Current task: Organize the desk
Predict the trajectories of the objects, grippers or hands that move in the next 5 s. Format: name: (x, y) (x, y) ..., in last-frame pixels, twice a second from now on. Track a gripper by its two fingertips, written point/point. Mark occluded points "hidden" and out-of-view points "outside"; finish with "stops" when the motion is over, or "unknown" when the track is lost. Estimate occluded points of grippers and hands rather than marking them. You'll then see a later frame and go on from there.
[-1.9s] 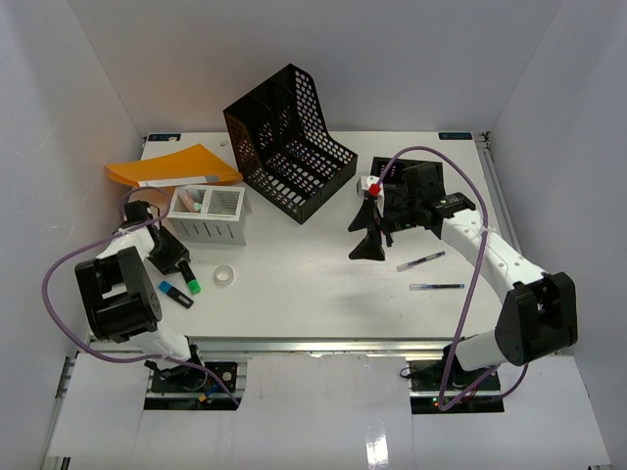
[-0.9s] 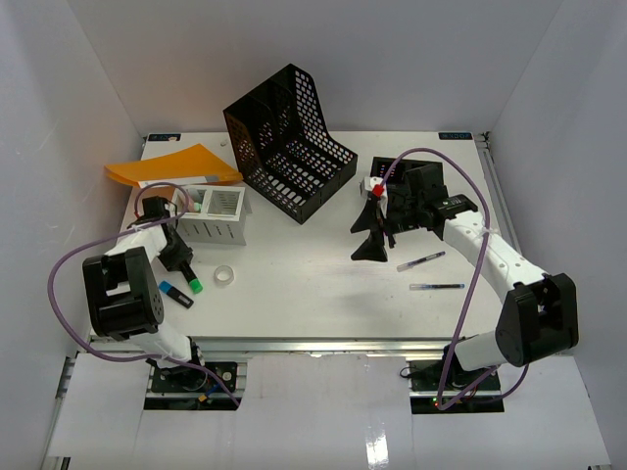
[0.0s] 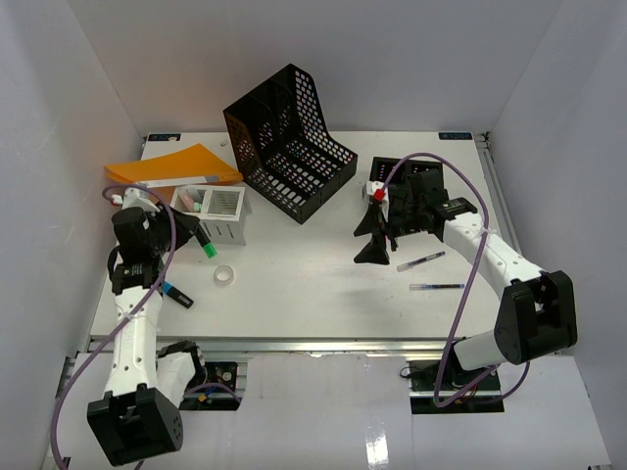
green-capped black highlighter: (203, 239) (213, 203) (218, 189) (223, 198) (228, 206) stops
blue-capped black highlighter: (175, 295) (175, 295) (175, 295) (175, 295) (175, 295) (175, 295) (175, 295) (175, 295) (188, 278) (201, 260) (244, 245)
robot's left gripper: (190, 222)/(197, 218) (208, 166)/(215, 165) (211, 171)/(219, 170) (216, 177)/(226, 176) (200, 178)/(224, 177) (189, 254)/(212, 236) (172, 294)/(189, 268) (159, 299)/(171, 280) (164, 286)/(169, 280) (177, 257)/(182, 250) (236, 229)/(240, 225)
robot's right gripper: (353, 259)/(353, 235) (353, 262)/(354, 239) (354, 263)/(355, 241) (356, 261)/(358, 238) (358, 260)/(359, 238) (359, 259)/(361, 235) (360, 262)/(361, 238) (360, 263)/(361, 239) (359, 266)/(360, 243) (349, 276)/(347, 252) (296, 254)/(301, 232)

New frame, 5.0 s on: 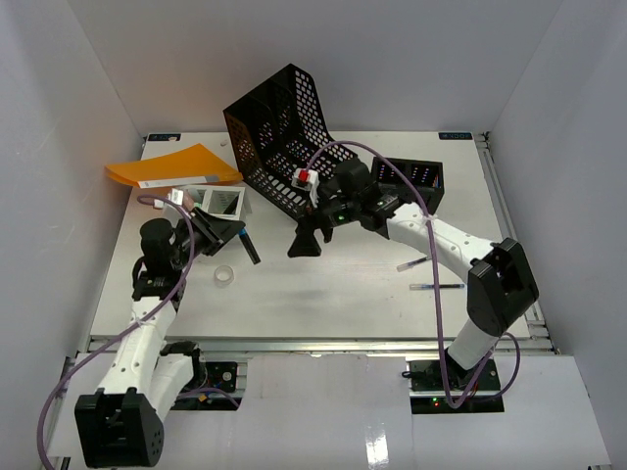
blue-capped black highlighter: (248, 244) (263, 238) (271, 233) (280, 232) (287, 239) (285, 254) (284, 257) (285, 257) (281, 258) (272, 247) (242, 210)
robot's left gripper: (240, 226)/(244, 223) (261, 220)/(264, 216) (261, 217)/(265, 214) (255, 217)/(270, 209) (263, 223)/(278, 223) (274, 234)/(282, 245) (275, 241)/(282, 254) (277, 247)/(279, 251) (276, 249)/(278, 252) (266, 238)/(269, 241) (236, 200)/(241, 202)
robot's right gripper: (287, 253)/(295, 232) (263, 236)/(279, 222) (263, 237)/(268, 232) (268, 237)/(270, 233) (280, 246)/(278, 241) (280, 264)/(277, 259) (279, 266)/(277, 261) (279, 265)/(277, 261) (282, 270)/(274, 254) (293, 266)/(289, 239) (328, 257)/(331, 230)

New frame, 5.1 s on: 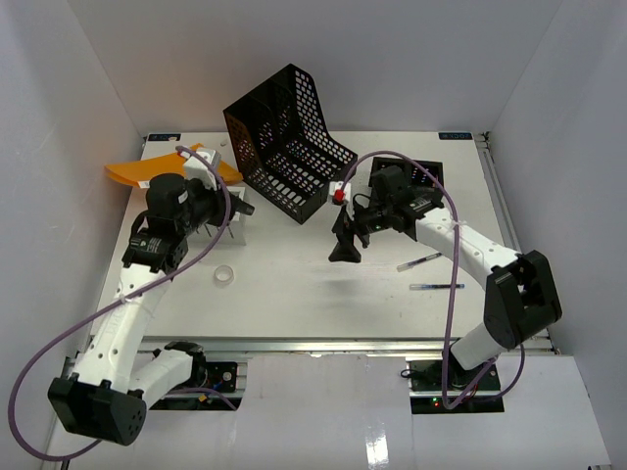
blue-capped black highlighter: (238, 205) (222, 199) (221, 201) (228, 208) stops
purple pen with clear cap: (421, 261) (421, 261) (421, 261) (421, 261) (421, 261) (421, 261) (421, 261) (416, 258) (395, 201) (385, 156) (387, 155)
robot's left gripper: (234, 198)/(239, 199) (214, 187)/(220, 187) (208, 193)/(224, 193) (199, 191)/(230, 189) (233, 246)/(253, 245) (243, 264)/(259, 261) (244, 264)/(260, 262) (244, 265)/(260, 263) (244, 269)/(260, 265) stops
robot's right gripper: (328, 258)/(332, 231) (335, 257)/(339, 230) (341, 254)/(345, 227) (362, 260)/(365, 228) (408, 267)/(402, 237) (422, 267)/(414, 246) (411, 267)/(405, 256) (406, 263)/(405, 260) (380, 205)/(380, 202) (375, 146)/(377, 143) (382, 137)/(383, 135)

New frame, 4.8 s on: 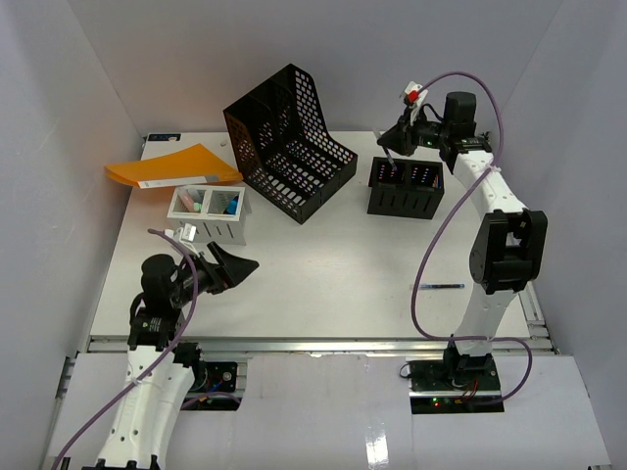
purple pen with clear cap: (385, 150) (391, 166) (396, 180) (399, 183) (399, 183) (399, 183) (399, 183) hidden (399, 183) stops
blue pen with clear cap: (437, 286) (437, 286) (437, 286) (437, 286) (437, 286) (437, 285) (429, 282) (401, 208) (390, 164) (392, 164) (397, 180)
robot's left gripper: (239, 268)/(256, 262) (238, 262)/(256, 257) (241, 251)/(259, 251) (245, 252)/(262, 255) (244, 251)/(262, 255) (244, 251)/(262, 255) (244, 251)/(262, 255) (243, 250)/(261, 254) (241, 251)/(260, 253) (239, 252)/(259, 252) (235, 260)/(256, 253)
robot's right gripper: (378, 140)/(380, 138) (380, 157)/(384, 152) (393, 164)/(406, 148) (414, 268)/(416, 247) (424, 290)/(423, 270) (425, 290)/(424, 277) (422, 285)/(422, 282) (390, 215)/(391, 212) (383, 145)/(386, 142) (387, 153)/(391, 148) (403, 161)/(415, 150)

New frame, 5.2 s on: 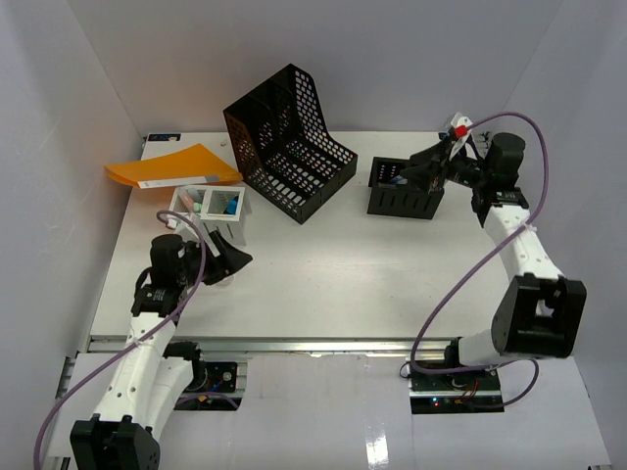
clear tape roll: (223, 275) (223, 275) (223, 275) (223, 275) (223, 275) hidden (304, 274) (306, 275) (308, 271) (310, 263) (310, 257)
robot's left gripper: (232, 265)/(250, 256) (227, 276)/(246, 267) (226, 272)/(245, 266) (227, 272)/(242, 267) (229, 277)/(238, 274) (253, 272)/(254, 271) (300, 276)/(301, 276) (310, 275)/(310, 276) (312, 270)/(311, 270) (313, 262)/(313, 262) (316, 259)/(312, 258)
robot's right gripper: (399, 173)/(409, 159) (378, 232)/(383, 217) (378, 235)/(383, 219) (377, 236)/(382, 221) (377, 237)/(382, 221) (375, 246)/(378, 228) (346, 289)/(339, 263) (320, 269)/(315, 241) (313, 268)/(308, 242) (308, 262)/(306, 251) (306, 251)/(306, 248)

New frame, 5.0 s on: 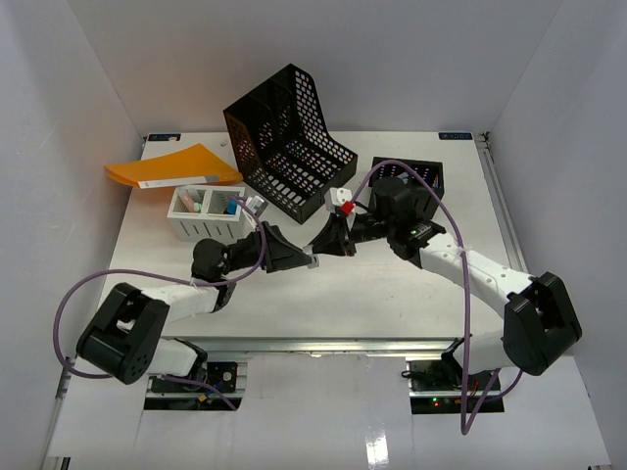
clear tape roll: (311, 257) (330, 235) (372, 202) (409, 176) (425, 175) hidden hidden hidden hidden hidden hidden
robot's left gripper: (316, 258)/(312, 258) (307, 235)/(313, 242) (279, 254)/(296, 259) (261, 260)/(282, 263) (255, 261)/(277, 262) (253, 258)/(276, 257) (243, 229)/(272, 224) (233, 235)/(263, 228) (165, 214)/(182, 186) (147, 201)/(160, 173) (143, 194)/(150, 179)
robot's right gripper: (306, 250)/(306, 248) (326, 229)/(326, 227) (401, 170)/(403, 169) (432, 157)/(434, 157) (431, 175)/(434, 174) (422, 170)/(441, 168) (390, 223)/(404, 198) (371, 272)/(370, 239) stops

